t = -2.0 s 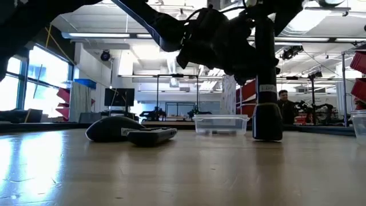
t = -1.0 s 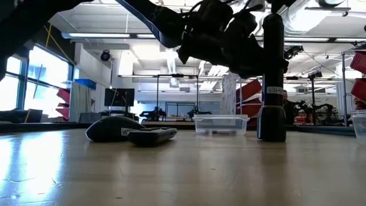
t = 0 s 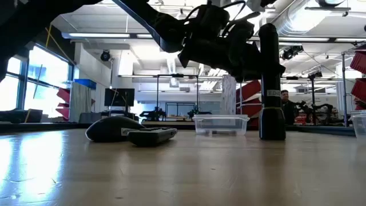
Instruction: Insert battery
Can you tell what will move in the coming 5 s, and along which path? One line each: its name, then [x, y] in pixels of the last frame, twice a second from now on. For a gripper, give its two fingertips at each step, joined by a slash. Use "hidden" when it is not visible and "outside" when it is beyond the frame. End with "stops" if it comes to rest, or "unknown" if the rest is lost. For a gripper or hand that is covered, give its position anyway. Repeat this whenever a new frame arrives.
left gripper: [284, 69]/[272, 72] [291, 67]/[277, 70] [292, 68]/[277, 70] stops
right gripper: [261, 6]/[271, 3] [266, 9]/[281, 7] [267, 10]/[282, 3] [267, 12]/[280, 3] [270, 16]/[283, 10] [271, 20]/[284, 17] [266, 26]/[279, 19] [270, 18]/[280, 12] [270, 20]/[280, 14] [270, 25]/[281, 20] [270, 27]/[282, 23]

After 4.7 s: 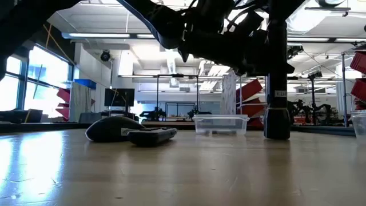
left gripper: [293, 70]/[278, 72] [293, 70]/[278, 72] [293, 70]/[277, 72] [292, 70]/[277, 72] [292, 69]/[277, 71] [290, 70]/[276, 71] [290, 70]/[275, 70] [292, 73]/[277, 73] [296, 77]/[280, 76] [295, 74]/[279, 74] [295, 72]/[279, 73]
right gripper: [270, 27]/[281, 23] [271, 25]/[284, 23] [270, 24]/[283, 24] [269, 24]/[281, 25] [264, 26]/[276, 26] [262, 14]/[279, 19] [260, 7]/[283, 15] [262, 7]/[285, 14] [268, 5]/[286, 12] [272, 8]/[294, 9] [276, 14]/[296, 11]

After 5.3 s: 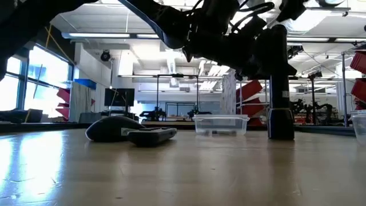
right gripper: [277, 21]/[293, 18] [273, 28]/[282, 27] [271, 29]/[283, 28] [269, 30]/[281, 29] [268, 30]/[281, 30] [268, 30]/[282, 31] [269, 29]/[284, 32] [270, 28]/[285, 31] [269, 28]/[284, 31] [268, 29]/[283, 31] [267, 27]/[282, 32]

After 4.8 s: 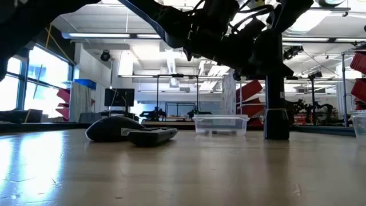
left gripper: [292, 73]/[276, 74] [296, 67]/[280, 70] [297, 62]/[281, 67] [304, 46]/[285, 56] [304, 47]/[292, 57] [302, 50]/[297, 60] [293, 45]/[286, 56] [292, 56]/[280, 63] [288, 61]/[275, 65] [290, 62]/[274, 66] [289, 64]/[274, 67]
right gripper: [266, 30]/[279, 34] [267, 22]/[285, 29] [268, 14]/[294, 21] [267, 14]/[292, 21] [266, 14]/[292, 20] [265, 14]/[293, 18] [265, 14]/[293, 18] [265, 15]/[294, 18] [264, 15]/[294, 18] [263, 14]/[286, 15] [263, 13]/[284, 12]

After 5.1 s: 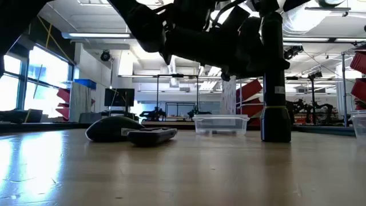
black flashlight: [274, 78] [240, 79] [206, 80] [185, 79] stops
left gripper: [289, 65]/[274, 68] [253, 66]/[239, 68] [216, 66]/[204, 68] [194, 65]/[185, 68] [195, 65]/[186, 68] stops
right gripper: [263, 13]/[284, 11] [228, 5]/[249, 4] [192, 0]/[210, 3] [173, 4]/[185, 10] [179, 13]/[190, 14] [184, 18]/[193, 16] [183, 17]/[193, 17] [182, 17]/[195, 17] [182, 18]/[198, 17] [182, 19]/[201, 17] [176, 19]/[201, 15]

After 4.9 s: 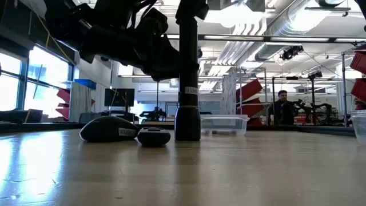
left gripper: [196, 68]/[186, 70] [196, 68]/[186, 71] [196, 68]/[186, 71] [196, 68]/[186, 71] [196, 68]/[186, 70] [191, 65]/[191, 70] [186, 62]/[195, 69] [183, 60]/[198, 68] [183, 60]/[199, 68] [188, 63]/[196, 69] [193, 66]/[192, 70]
right gripper: [177, 23]/[202, 18] [173, 4]/[197, 2] [176, 9]/[197, 9] [179, 14]/[196, 15] [182, 18]/[196, 21] [181, 16]/[196, 20] [180, 14]/[196, 18] [179, 13]/[196, 17] [178, 15]/[195, 17] [181, 17]/[196, 19] [184, 19]/[196, 21]

